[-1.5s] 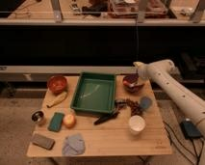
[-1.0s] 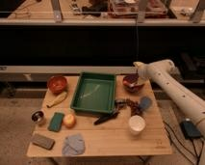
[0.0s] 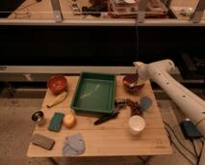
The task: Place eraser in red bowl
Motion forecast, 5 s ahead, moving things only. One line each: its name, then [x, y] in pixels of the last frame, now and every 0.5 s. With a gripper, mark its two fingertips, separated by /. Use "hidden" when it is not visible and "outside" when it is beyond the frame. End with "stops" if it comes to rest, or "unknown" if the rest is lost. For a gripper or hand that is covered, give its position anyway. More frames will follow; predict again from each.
robot's right gripper: [137, 82]/[134, 63] [137, 82]/[134, 63] [137, 82]/[134, 63] [132, 79]/[120, 62] [124, 85]/[102, 77] [119, 88]/[95, 84] [118, 84]/[95, 82] [124, 67]/[104, 68] [128, 63]/[109, 64] [128, 63]/[109, 64] [124, 66]/[105, 71]

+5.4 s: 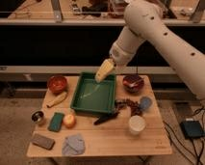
robot's right gripper: [119, 72]/[101, 80] [107, 81]/[89, 94] [82, 95]/[64, 113] [55, 107]/[37, 130] [42, 117]/[26, 143] [42, 117]/[26, 144] [39, 119]/[24, 147] [33, 125]/[20, 152] [36, 130]/[23, 155] [38, 131]/[26, 156] [39, 134]/[28, 156]

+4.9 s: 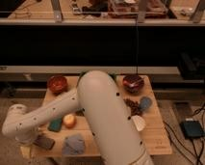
gray rectangular eraser: [43, 142] [43, 144] [41, 140] [46, 115] [58, 106] [63, 102] [62, 97] [59, 90] [58, 86] stops
robot's right gripper: [39, 133]/[27, 157] [37, 140]/[32, 151] [33, 140]/[31, 142] [36, 118]/[34, 121] [52, 102]/[51, 103] [57, 100]/[55, 102] [56, 98]/[54, 100] [54, 88]/[53, 89] [53, 83]/[51, 84] stops

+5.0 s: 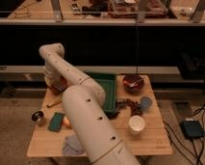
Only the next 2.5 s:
robot's right gripper: [53, 83]/[51, 85] [55, 83]/[49, 86] [55, 83]/[49, 86] [55, 83]/[49, 86] [54, 83]/[51, 85] [57, 81]/[47, 87]

